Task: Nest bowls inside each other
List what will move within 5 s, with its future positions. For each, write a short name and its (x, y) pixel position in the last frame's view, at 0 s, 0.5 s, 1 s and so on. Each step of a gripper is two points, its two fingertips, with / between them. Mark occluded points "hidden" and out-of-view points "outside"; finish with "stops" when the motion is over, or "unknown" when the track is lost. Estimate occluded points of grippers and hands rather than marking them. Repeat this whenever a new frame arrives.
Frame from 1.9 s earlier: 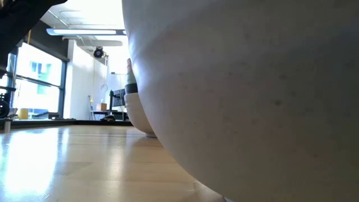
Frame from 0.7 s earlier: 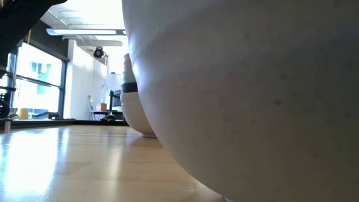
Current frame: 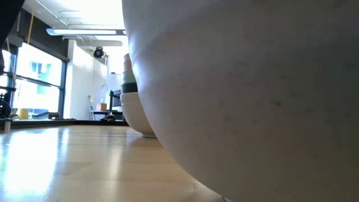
robot's left gripper: (162, 15)/(158, 8) outside outside outside stops
robot's right gripper: outside outside outside outside/(354, 26) outside outside outside outside outside outside outside

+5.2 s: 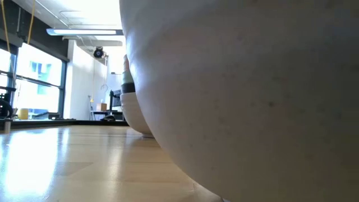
robot's left gripper: (128, 0)/outside (115, 14)/(112, 7) (96, 30)/(92, 25) (74, 47)/(68, 44) (70, 41)/(65, 37) (67, 44)/(62, 41) (71, 43)/(66, 40) (72, 43)/(67, 40) (74, 42)/(70, 39) stops
robot's right gripper: outside (301, 38)/(301, 38) (256, 21)/(256, 21) (243, 32)/(243, 32) (221, 35)/(221, 35) (199, 42)/(199, 42) (193, 44)/(193, 44) (186, 47)/(186, 47) (179, 49)/(179, 49) (178, 62)/(178, 62) (179, 67)/(179, 67)

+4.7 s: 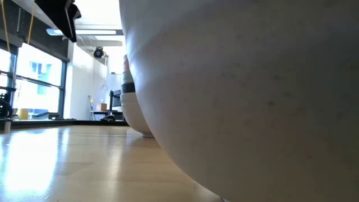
robot's right gripper: (179, 64)/(179, 64) (179, 74)/(179, 74) (180, 76)/(181, 77) (177, 76)/(179, 77) (175, 71)/(182, 76) (177, 64)/(184, 69) (184, 67)/(185, 68) (181, 66)/(182, 67) (176, 64)/(183, 69) (177, 64)/(184, 69) (183, 61)/(190, 66)

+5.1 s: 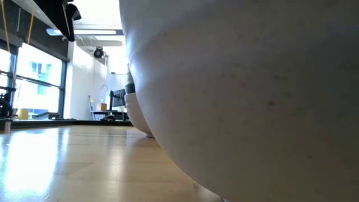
robot's left gripper: (73, 41)/(68, 36) (73, 41)/(68, 37) (73, 41)/(68, 36) (73, 41)/(68, 36) (74, 40)/(69, 35) (74, 40)/(68, 35) (72, 39)/(65, 32) (71, 38)/(63, 31) (75, 35)/(68, 26) stops
robot's right gripper: (183, 61)/(189, 66) (185, 62)/(186, 63) (185, 67)/(185, 67) (179, 56)/(183, 60) (190, 34)/(196, 44) (203, 3)/(206, 19) outside outside (296, 4)/(305, 26) (317, 72)/(329, 82) (315, 96)/(326, 103)

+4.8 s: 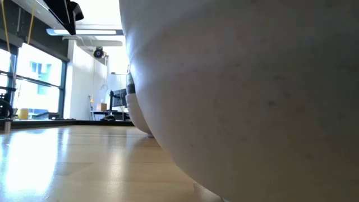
white speckled bowl: (277, 84) (277, 84) (277, 84) (274, 82) (265, 61) (250, 27) (230, 11) (216, 3) (213, 9) (202, 6) (187, 4)
robot's left gripper: (74, 34)/(68, 25) (74, 34)/(68, 25) (74, 34)/(68, 25) (74, 34)/(68, 25) (74, 34)/(67, 25) (77, 35)/(71, 27) (80, 36)/(75, 30) (81, 36)/(76, 30) (81, 36)/(76, 30) (81, 38)/(76, 31) (79, 45)/(74, 40)
robot's right gripper: (314, 89)/(328, 99) (309, 99)/(320, 105) (308, 100)/(318, 105) (305, 103)/(307, 104) (307, 101)/(308, 101) (280, 39)/(280, 39) outside (243, 7)/(243, 7) (232, 31)/(232, 31) (222, 23)/(222, 23) (202, 19)/(202, 19)

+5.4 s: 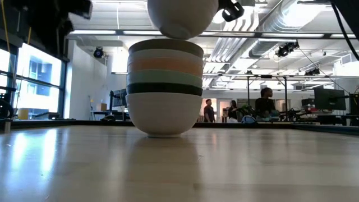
white speckled bowl: (183, 11) (177, 15) (172, 17) (166, 22) (171, 31) (170, 46) (172, 54) stops
robot's left gripper: (64, 57)/(59, 56) (58, 75)/(53, 74) (60, 75)/(54, 74) (60, 75)/(55, 74) (62, 74)/(58, 74) stops
robot's right gripper: (203, 30)/(203, 30) (198, 38)/(198, 38) (194, 39)/(194, 39) (189, 45)/(189, 45) (193, 50)/(193, 50) (193, 63)/(193, 63) (195, 66)/(195, 66) (195, 66)/(195, 66) (195, 66)/(195, 66) (191, 64)/(198, 68) (188, 54)/(194, 58)

